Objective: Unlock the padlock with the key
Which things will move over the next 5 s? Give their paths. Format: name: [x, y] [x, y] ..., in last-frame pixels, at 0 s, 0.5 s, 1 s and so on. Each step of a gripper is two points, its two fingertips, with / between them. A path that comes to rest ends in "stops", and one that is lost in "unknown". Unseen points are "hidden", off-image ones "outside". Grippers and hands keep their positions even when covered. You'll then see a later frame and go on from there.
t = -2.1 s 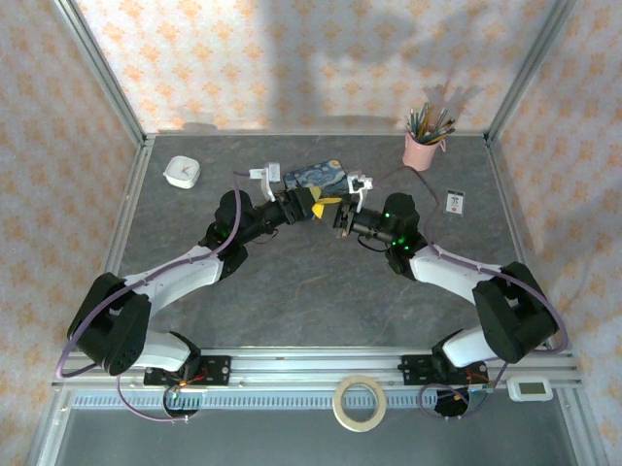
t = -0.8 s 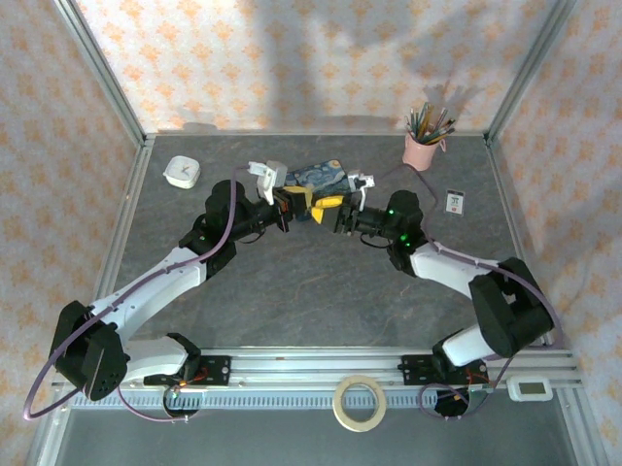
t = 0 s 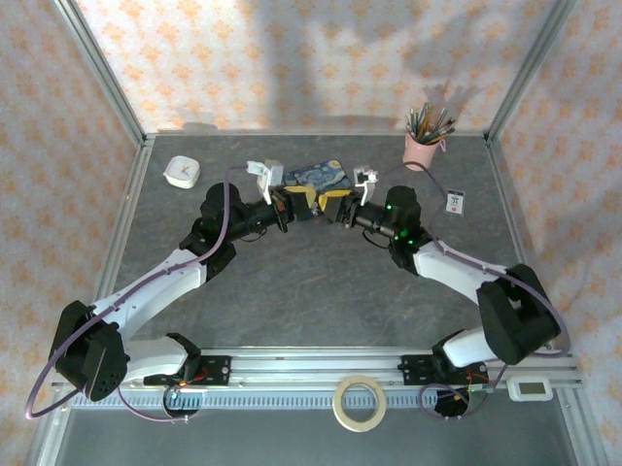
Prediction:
robot's left gripper: [314, 191]/[314, 191] [315, 190]/[315, 190] [315, 190]/[315, 190] [313, 191]/[314, 191] [286, 181]/[298, 182] [306, 188]/[313, 179] [314, 184]/[315, 183] [318, 180]/[318, 180] [319, 186]/[319, 186] [317, 186]/[317, 186] [314, 182]/[315, 182]
robot's right gripper: [321, 198]/[325, 196] [323, 200]/[327, 195] [317, 202]/[318, 198] [312, 205]/[312, 205] [312, 208]/[312, 208] [317, 193]/[317, 193] [315, 195]/[315, 195] [329, 185]/[338, 180] [320, 195]/[322, 192] [319, 200]/[317, 198] [316, 204]/[315, 202]

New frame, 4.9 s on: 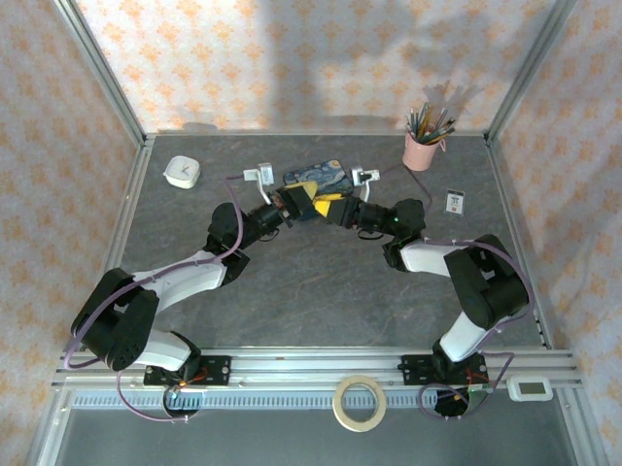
robot's left gripper: [315, 183]/[315, 183] [314, 182]/[314, 182] [312, 182]/[312, 182] [313, 183]/[313, 183] [312, 180]/[312, 180] [317, 183]/[317, 183] [309, 178]/[318, 173] [314, 178]/[320, 171] [313, 180]/[319, 171] [310, 186]/[315, 178] [308, 188]/[314, 177]
robot's right gripper: [316, 205]/[315, 202] [317, 201]/[317, 201] [314, 202]/[321, 193] [315, 203]/[322, 196] [313, 207]/[319, 199] [313, 203]/[315, 200] [317, 200]/[317, 200] [318, 201]/[318, 201] [324, 198]/[324, 198] [326, 193]/[326, 193] [324, 192]/[324, 192]

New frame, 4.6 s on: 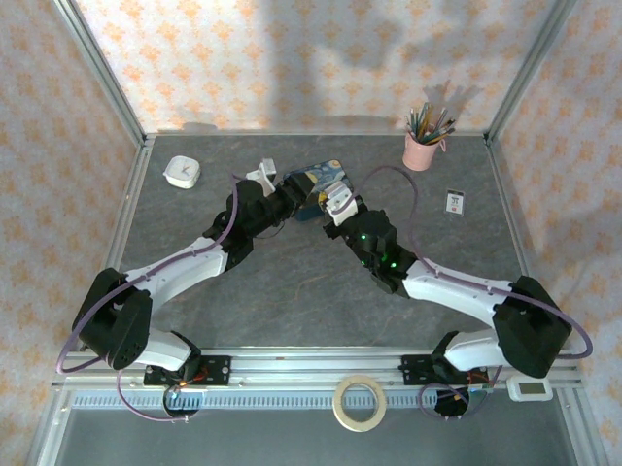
robot's left gripper: [310, 186]/[315, 178] [305, 188]/[311, 178] [301, 186]/[307, 175] [306, 186]/[311, 176] [311, 183]/[311, 183] [309, 177]/[310, 177] [317, 177]/[317, 177] [316, 179]/[316, 179] [315, 179]/[315, 179] [310, 176]/[310, 177] [258, 171]/[271, 169]
robot's right gripper: [325, 193]/[325, 193] [324, 192]/[324, 192] [325, 196]/[325, 196] [319, 200]/[319, 200] [318, 198]/[318, 198] [323, 189]/[337, 180] [330, 186]/[337, 180] [323, 195]/[324, 190] [317, 199]/[318, 194] [315, 199]/[315, 199] [319, 199]/[319, 199]

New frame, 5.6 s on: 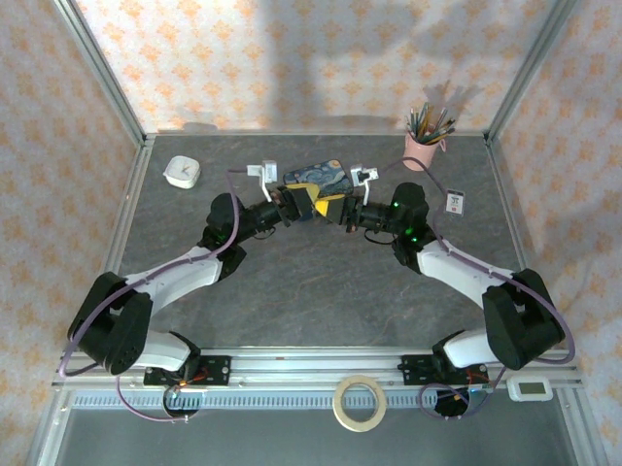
blue painted tin box: [318, 189] [318, 189] [318, 189] [318, 189] [318, 189] [318, 188] [317, 184] [308, 187] [301, 193] [312, 193] [312, 192]
small padlock: [328, 214] [328, 214] [328, 214] [328, 214] [328, 214] [330, 215] [333, 215] [327, 212] [316, 210] stops
small silver key on ring: [315, 207] [317, 207] [315, 207] [318, 204] [339, 206] [359, 207] [364, 205] [354, 214] [339, 227] [330, 226] [331, 226]
robot's left gripper: [315, 186]/[317, 187] [318, 187]/[318, 187] [318, 187]/[318, 187] [318, 186]/[318, 186] [291, 198]/[303, 192] [318, 217]/[332, 212] [322, 211]/[333, 207] [329, 207]/[330, 207] [320, 213]/[321, 212] stops
robot's right gripper: [317, 204]/[317, 204] [317, 202]/[318, 201] [316, 201]/[317, 199] [316, 198]/[316, 198] [344, 206]/[344, 206] [366, 210]/[366, 210] [369, 206]/[369, 206] [366, 212]/[366, 212] [342, 229]/[342, 229] [335, 226]/[335, 226] [334, 225]/[334, 225]

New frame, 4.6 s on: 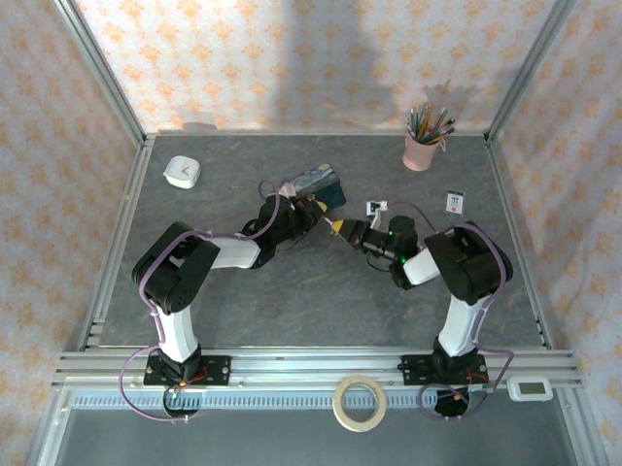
small silver key on ring: [330, 226] [332, 226] [332, 225] [330, 223] [328, 221] [328, 216] [328, 213] [326, 215] stops
robot's right gripper: [335, 225]/[335, 225] [335, 225]/[335, 225] [336, 225]/[336, 225] [334, 222]/[334, 222] [332, 222]/[332, 222] [331, 213]/[331, 213] [332, 210]/[332, 210] [329, 214]/[329, 214] stops

